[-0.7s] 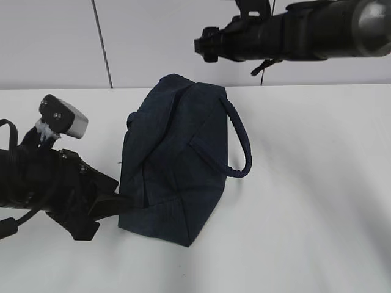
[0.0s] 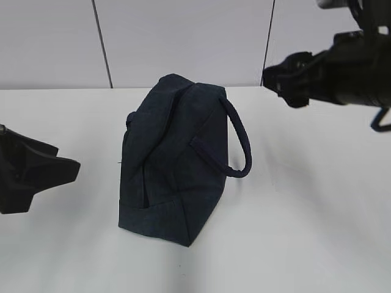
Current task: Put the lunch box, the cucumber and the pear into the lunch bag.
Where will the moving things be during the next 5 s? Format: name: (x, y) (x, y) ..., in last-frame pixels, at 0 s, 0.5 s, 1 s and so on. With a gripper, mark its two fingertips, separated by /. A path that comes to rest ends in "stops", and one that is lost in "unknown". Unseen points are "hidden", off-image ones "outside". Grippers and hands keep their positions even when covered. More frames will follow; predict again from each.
robot's left gripper: (59, 156)/(75, 167) outside outside outside outside outside stops
robot's right gripper: (260, 80)/(293, 71) (233, 186)/(268, 170) (241, 225)/(276, 204) (229, 204)/(262, 194) (233, 275)/(257, 255) outside outside stops

